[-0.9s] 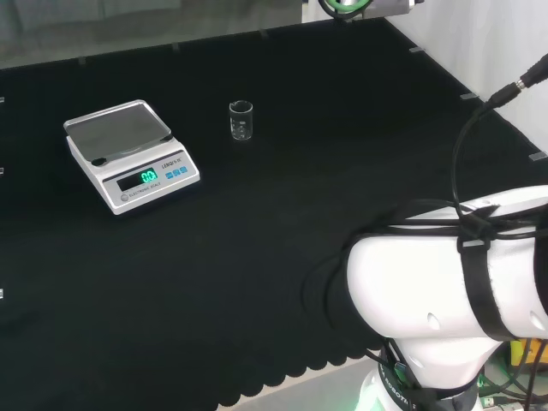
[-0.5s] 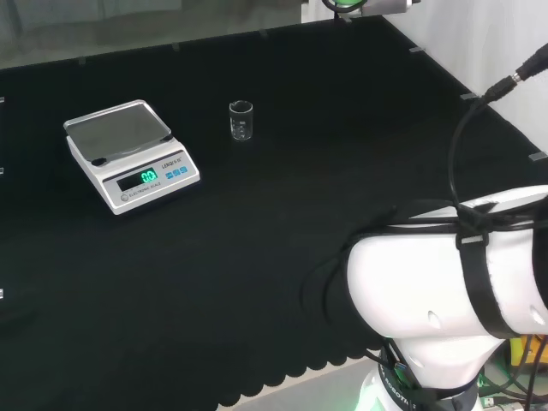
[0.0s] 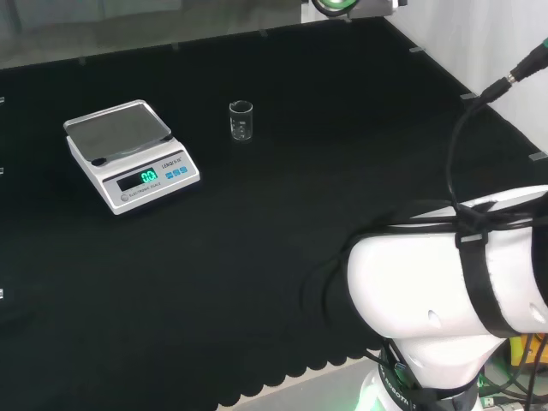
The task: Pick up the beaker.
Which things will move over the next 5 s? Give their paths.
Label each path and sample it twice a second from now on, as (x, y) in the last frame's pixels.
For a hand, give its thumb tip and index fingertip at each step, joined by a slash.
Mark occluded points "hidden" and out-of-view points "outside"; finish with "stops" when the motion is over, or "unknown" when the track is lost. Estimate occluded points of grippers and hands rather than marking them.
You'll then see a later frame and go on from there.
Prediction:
white five-fingered robot hand: outside outside (200, 21)/(239, 2) (198, 27)/(234, 8) (196, 39)/(226, 17) (203, 64)/(232, 44) (211, 90)/(239, 71) (214, 102)/(241, 82) (216, 110)/(242, 90) (222, 122)/(238, 105) (226, 121)/(237, 104)

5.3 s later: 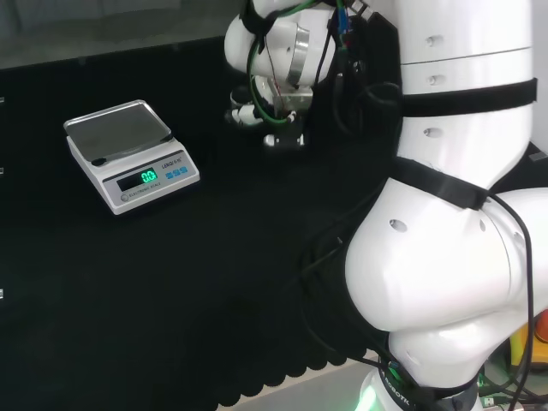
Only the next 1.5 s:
small clear glass beaker: (241, 107) (246, 59) (252, 30) (253, 31)
white five-fingered robot hand: (228, 117)/(239, 99) (235, 74)/(246, 52) (241, 47)/(254, 19) (242, 47)/(256, 17)

